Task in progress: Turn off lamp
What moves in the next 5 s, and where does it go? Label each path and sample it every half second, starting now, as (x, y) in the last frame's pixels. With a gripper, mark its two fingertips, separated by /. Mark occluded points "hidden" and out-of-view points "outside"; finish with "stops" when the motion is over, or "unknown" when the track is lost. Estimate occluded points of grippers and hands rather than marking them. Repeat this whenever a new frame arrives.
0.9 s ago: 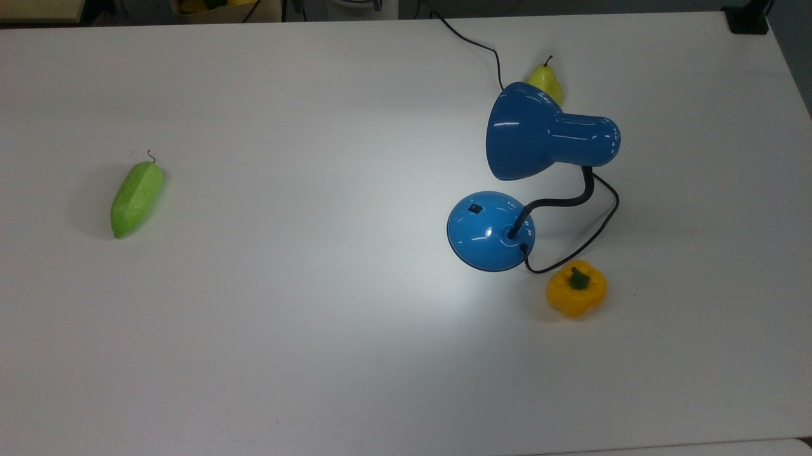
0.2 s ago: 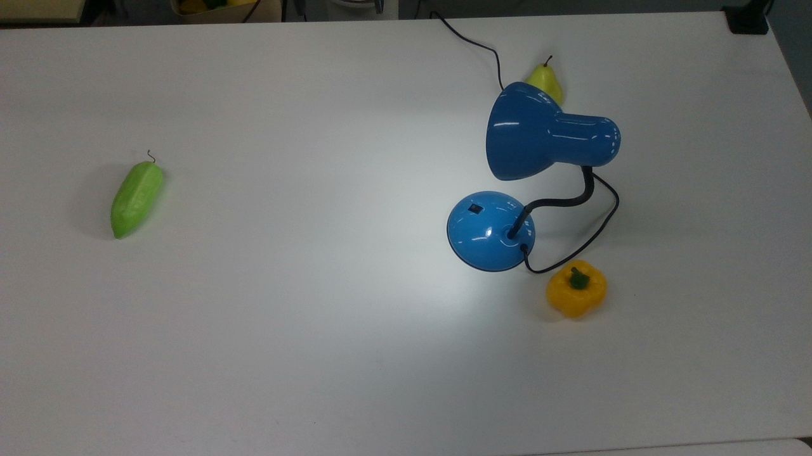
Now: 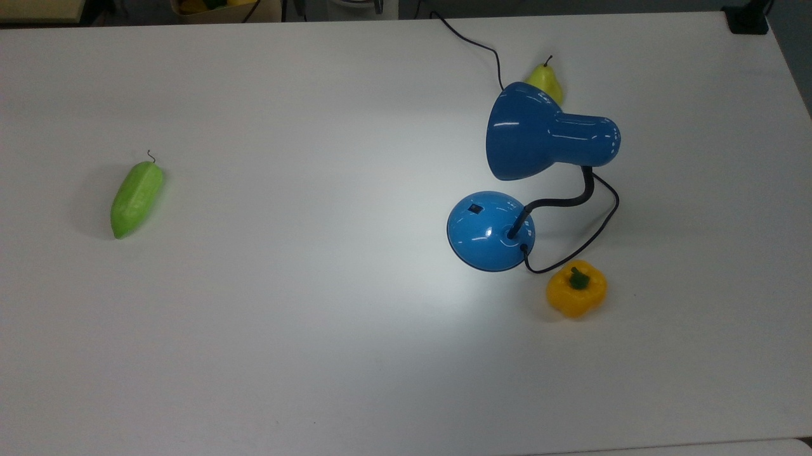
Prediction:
gripper: (307, 2)/(373, 1) (336, 11)/(352, 11) (381, 26)/(382, 26) (447, 91)/(447, 91) (457, 149)/(457, 149) (467, 182)/(468, 183) (480, 199)/(480, 199) (492, 200)/(493, 200) (491, 210)/(491, 210) (485, 214)/(485, 214) (482, 216)/(483, 216)

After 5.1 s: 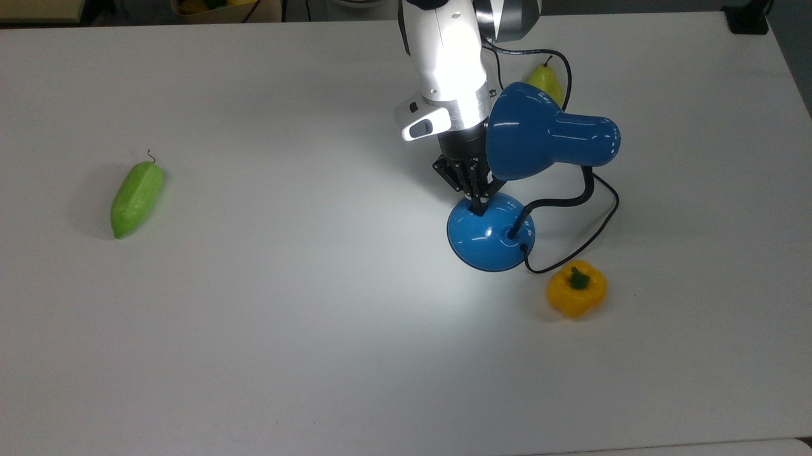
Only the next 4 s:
gripper: (481, 216)/(482, 216) (480, 216)/(481, 216) (476, 214)/(477, 214) (475, 214)/(475, 214) (466, 211)/(466, 212) (453, 204)/(453, 204) (423, 159)/(434, 161) (352, 98)/(404, 110) outside/(354, 10)

